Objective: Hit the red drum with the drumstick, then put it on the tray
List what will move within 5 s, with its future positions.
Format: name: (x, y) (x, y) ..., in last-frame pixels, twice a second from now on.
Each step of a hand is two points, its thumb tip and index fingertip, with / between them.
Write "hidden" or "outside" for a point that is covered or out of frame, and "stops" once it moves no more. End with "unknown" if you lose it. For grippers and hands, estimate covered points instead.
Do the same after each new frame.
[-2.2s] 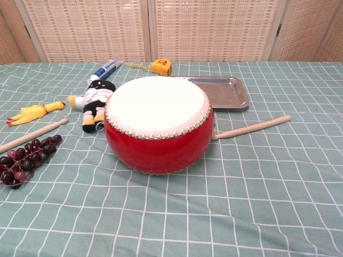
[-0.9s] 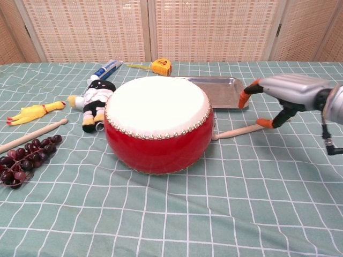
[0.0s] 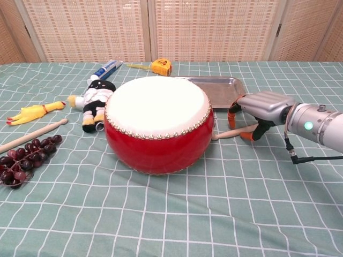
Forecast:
wooden drumstick: (252, 127) (251, 122) (253, 100) (262, 90) (278, 91) (295, 98) (300, 100) (292, 100) (270, 104) (276, 101) (267, 77)
red drum: (159, 125) (157, 125) (151, 125) stops
robot hand with orange fingertips: (241, 134)/(233, 128) (239, 129)/(235, 123) (244, 103)/(240, 94) (263, 84)/(255, 82) (279, 77)/(270, 73) (282, 81)/(277, 77) (268, 98)/(271, 94) (250, 115)/(267, 112) (241, 117)/(274, 117) (245, 108)/(278, 111) (240, 94)/(273, 95)

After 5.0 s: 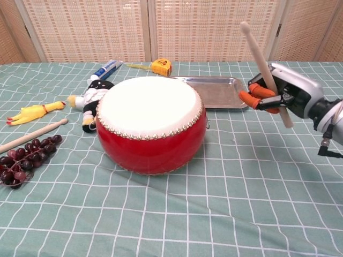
wooden drumstick: (267, 77) (222, 52) (210, 55) (211, 58) (214, 60) (218, 71) (216, 66) (214, 66) (215, 64) (216, 60) (221, 66)
robot hand with orange fingertips: (240, 94)/(273, 95) (215, 68)/(237, 63) (206, 70)/(221, 64) (206, 73)/(221, 68) (208, 76)/(225, 69) (213, 84)/(228, 79) (209, 81)/(226, 76) (207, 81)/(224, 76) (208, 80)/(226, 75) (209, 76)/(227, 71) (214, 82)/(231, 76)

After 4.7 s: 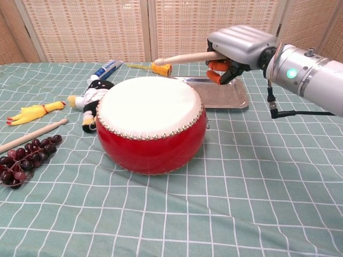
wooden drumstick: (215, 56) (224, 73) (217, 55) (218, 73) (213, 59) (214, 59) (219, 66) (222, 60) (223, 54) (221, 60) (215, 74)
robot hand with orange fingertips: (207, 73)/(227, 67) (218, 88)/(233, 82) (208, 74)/(227, 68) (213, 89)/(228, 84) (204, 78)/(223, 72) (206, 77)/(225, 71) (213, 81)/(230, 76) (215, 77)/(232, 72) (214, 72)/(233, 67) (215, 74)/(229, 68) (211, 85)/(218, 81)

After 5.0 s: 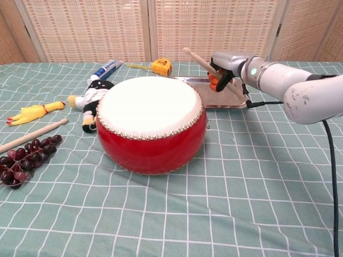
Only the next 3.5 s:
wooden drumstick: (215, 74) (217, 86) (216, 88) (211, 93) (206, 95) stops
robot hand with orange fingertips: (211, 85)/(218, 81) (208, 92)/(211, 86) (211, 98)/(204, 72) (211, 94)/(200, 54) (211, 84)/(202, 41) (233, 80)/(221, 33) (300, 82)/(284, 27) outside

